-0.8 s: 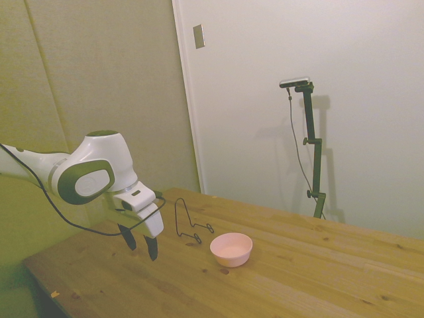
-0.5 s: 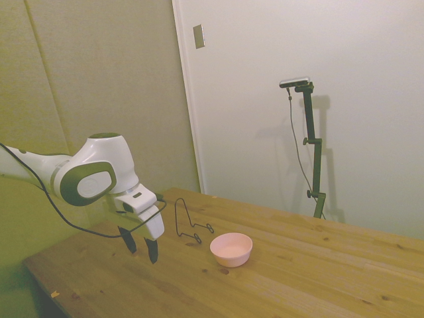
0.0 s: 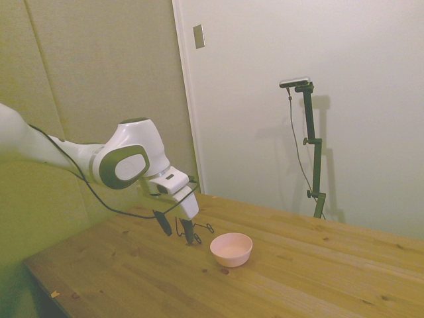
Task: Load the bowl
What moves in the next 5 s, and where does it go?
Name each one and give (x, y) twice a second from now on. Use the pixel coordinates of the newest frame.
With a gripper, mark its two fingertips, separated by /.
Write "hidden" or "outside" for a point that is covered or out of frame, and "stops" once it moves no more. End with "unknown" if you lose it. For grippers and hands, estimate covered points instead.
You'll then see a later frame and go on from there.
pink bowl: (231, 249) (231, 249) (231, 249) (231, 249) (231, 249) (233, 249) (229, 234) (219, 213) (207, 201) (202, 205) (195, 208)
gripper: (191, 238)/(173, 231) (215, 233)/(199, 225) (223, 242)/(207, 233) (228, 249)/(212, 239) (226, 247)/(215, 241) (223, 246)/(218, 243) (222, 233)/(222, 233) (198, 191)/(198, 191) (196, 190)/(196, 190) (190, 193)/(190, 193) (185, 196)/(185, 196)

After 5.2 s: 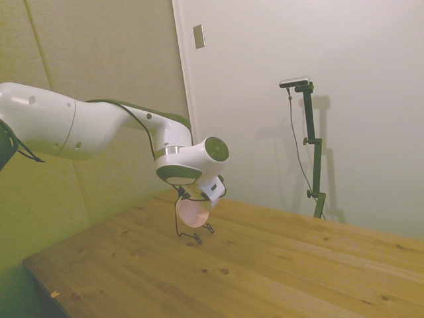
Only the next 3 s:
pink bowl: (193, 211) (190, 212) (191, 215) (191, 217) stops

